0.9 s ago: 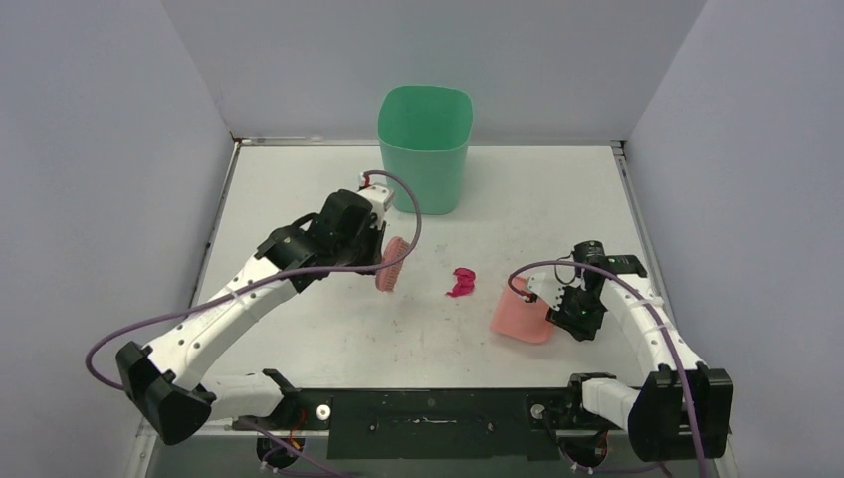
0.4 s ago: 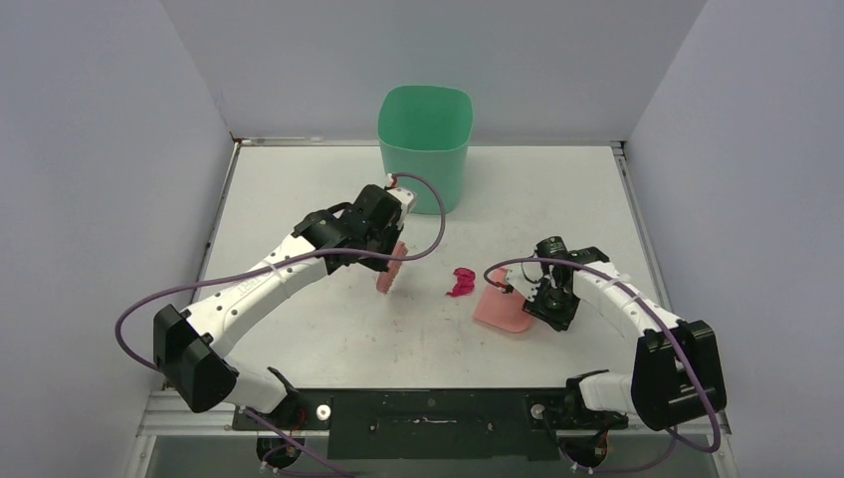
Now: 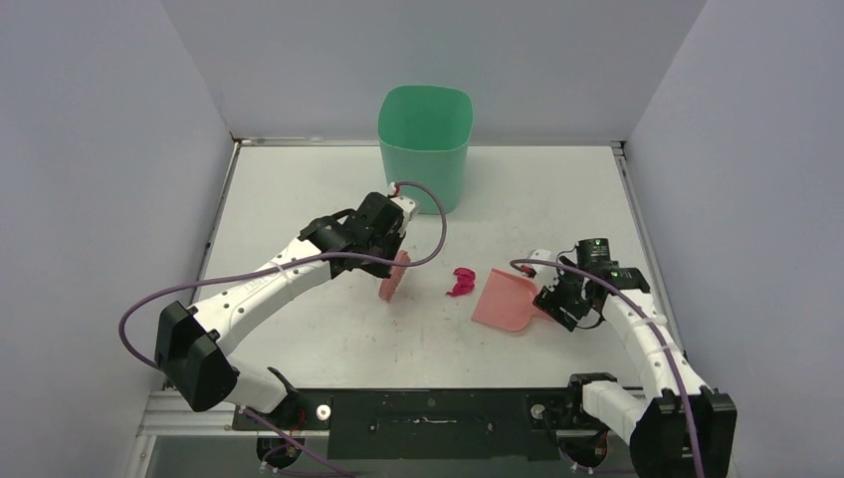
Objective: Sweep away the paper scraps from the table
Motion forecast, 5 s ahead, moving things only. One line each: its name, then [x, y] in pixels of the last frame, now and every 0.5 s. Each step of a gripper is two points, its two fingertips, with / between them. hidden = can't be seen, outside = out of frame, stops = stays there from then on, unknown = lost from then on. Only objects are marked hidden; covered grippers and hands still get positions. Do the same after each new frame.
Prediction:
pink hand brush: [392, 271] [397, 269] [407, 244] [419, 258] [459, 274] [437, 257] [382, 287] [374, 286] stops
pink dustpan: [512, 302] [512, 302] [514, 293] [511, 302] [510, 299] [507, 288] [501, 246] [494, 195] [488, 136] [466, 88] [460, 70]
magenta paper scraps: [462, 281] [462, 281] [462, 281] [466, 284] [486, 295] [490, 293] [480, 253] [473, 204] [472, 150] [454, 109] hidden
robot's left gripper: [387, 268]/[388, 268] [391, 266]/[392, 267] [402, 229]/[403, 230] [416, 250]/[418, 251] [463, 264]/[464, 264] [426, 240]/[427, 241] [370, 288]/[371, 289] [362, 279]/[363, 279] stops
robot's right gripper: [555, 320]/[568, 298] [555, 332]/[561, 321] [565, 310]/[568, 304] [561, 325]/[565, 318] [559, 325]/[563, 318] [555, 320]/[559, 313] [549, 274]/[553, 267] [543, 236]/[547, 229] [534, 180]/[540, 174] [525, 121]/[532, 115] [508, 110]/[511, 102]

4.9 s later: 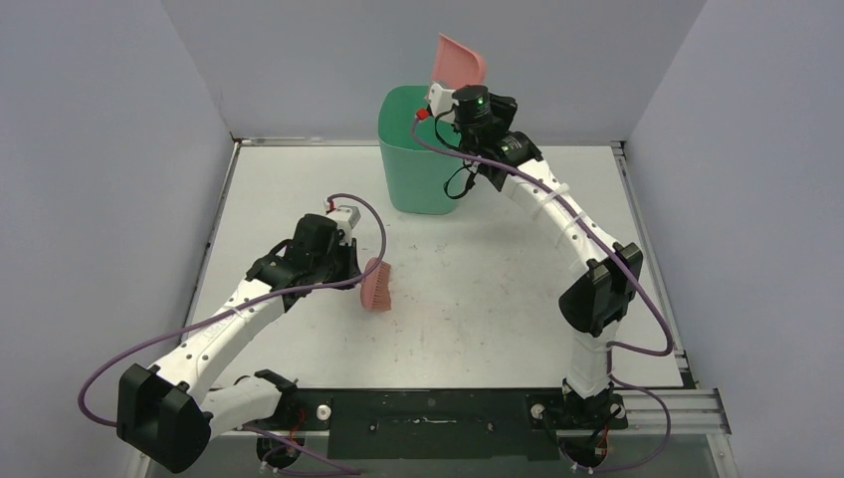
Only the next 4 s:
pink hand brush: [372, 284] [372, 284] [372, 284] [372, 284] [372, 283] [382, 281] [409, 286] [404, 293] [404, 293]
pink dustpan: [459, 70] [472, 71] [472, 74] [512, 83] [518, 199] [496, 258] [487, 283] stops
magenta paper scraps: hidden [463, 91] [442, 137] hidden hidden hidden hidden hidden hidden
robot's left gripper: [358, 277]/[360, 277] [358, 277]/[360, 277] [358, 277]/[360, 277] [358, 277]/[360, 277] [358, 276]/[360, 276] [368, 273]/[369, 273] [390, 278]/[394, 277] [345, 283]/[377, 277] [324, 259]/[361, 259]
robot's right gripper: [505, 110]/[509, 102] [514, 106]/[517, 98] [517, 100]/[519, 92] [550, 121]/[555, 113] [563, 250]/[570, 244] [534, 300]/[539, 294] [527, 316]/[535, 305] [525, 298]/[550, 271] [518, 252]/[550, 238]

